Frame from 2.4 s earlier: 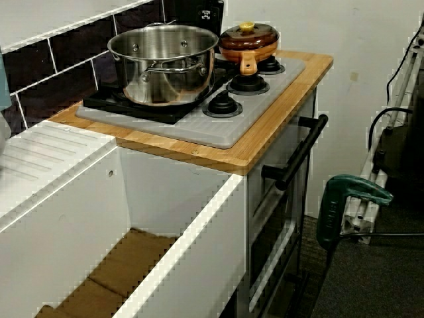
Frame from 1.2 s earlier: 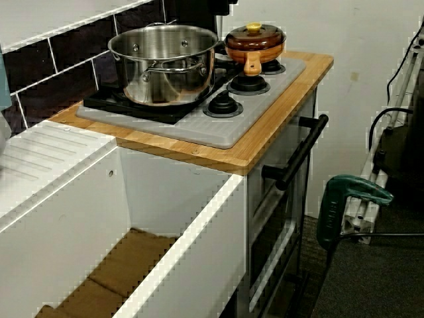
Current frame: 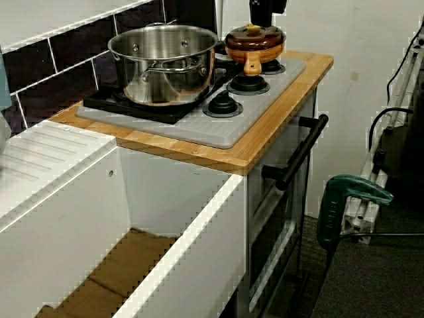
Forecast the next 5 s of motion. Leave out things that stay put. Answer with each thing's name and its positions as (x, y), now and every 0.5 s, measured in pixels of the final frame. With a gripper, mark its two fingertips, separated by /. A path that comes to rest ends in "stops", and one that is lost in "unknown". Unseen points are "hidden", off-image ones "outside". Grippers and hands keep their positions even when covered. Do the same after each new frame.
glass lid with yellow knob: (255, 36) (255, 37) (254, 37) (254, 37) (255, 37) (258, 37) (250, 28) (239, 17) (221, 23) (201, 32) (197, 37)
black robot gripper: (261, 26)/(278, 13) (252, 34)/(268, 24) (248, 35)/(262, 26) (244, 35)/(258, 25) (244, 34)/(256, 25) (247, 33)/(258, 26) (239, 24)/(250, 17) (228, 13)/(239, 6) (211, 18)/(224, 12) (191, 28)/(208, 23) (189, 31)/(207, 26)

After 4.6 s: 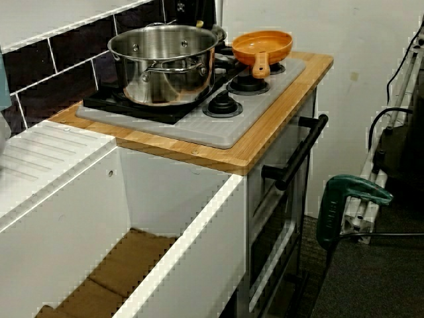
glass lid with yellow knob: (197, 34) (197, 37) (197, 40) (197, 43) stops
black robot gripper: (187, 30)/(205, 25) (190, 31)/(207, 26) (192, 33)/(208, 26) (194, 35)/(210, 26) (204, 34)/(225, 23) (215, 32)/(243, 19) (229, 27)/(258, 13) (245, 21)/(273, 7) (255, 21)/(283, 6) (259, 28)/(286, 14) (263, 35)/(289, 21)

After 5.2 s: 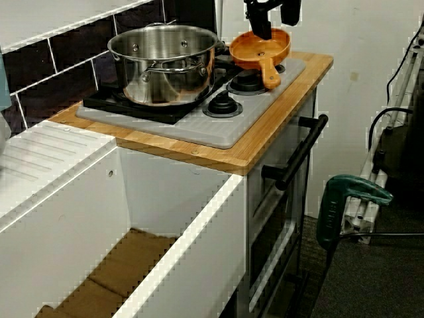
orange toy pan: (262, 53) (262, 53) (262, 53) (262, 53) (250, 34) (244, 23) (237, 13) (230, 2) (227, 0) (225, 0) (221, 1)
black robot gripper: (264, 38)/(290, 25) (269, 39)/(290, 28) (274, 40)/(289, 32) (279, 40)/(288, 35) (269, 23)/(278, 17) outside outside outside outside outside outside

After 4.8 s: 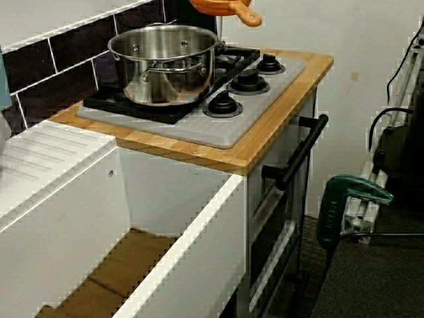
orange toy pan: (223, 1) (218, 2) (213, 4) (208, 5) (204, 4) (199, 1) (193, 2) (182, 7) (172, 11) (169, 14) (167, 16)

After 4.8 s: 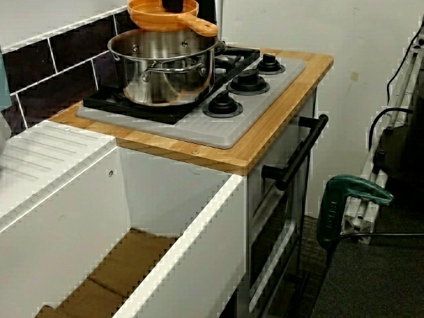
black robot gripper: (173, 11)/(180, 5) (170, 11)/(179, 4) (168, 11)/(178, 4) outside outside outside outside outside outside outside (186, 28)/(207, 20)

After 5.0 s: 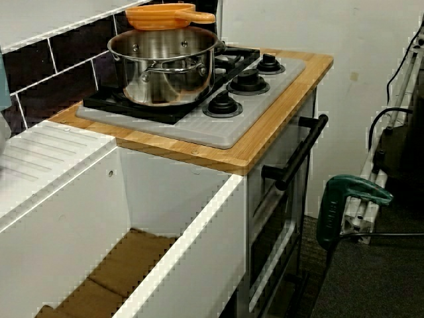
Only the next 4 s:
glass lid with yellow knob: (197, 44) (197, 44) (197, 44) (198, 43) (199, 43) (207, 38) (215, 33) (223, 29) (231, 25)
black robot gripper: (186, 28)/(207, 20) (188, 31)/(207, 23) (191, 35)/(207, 27) (193, 36)/(207, 29) (196, 36)/(206, 30) (204, 32)/(214, 26) (212, 28)/(222, 22) (219, 24)/(229, 19) (226, 20)/(236, 15)

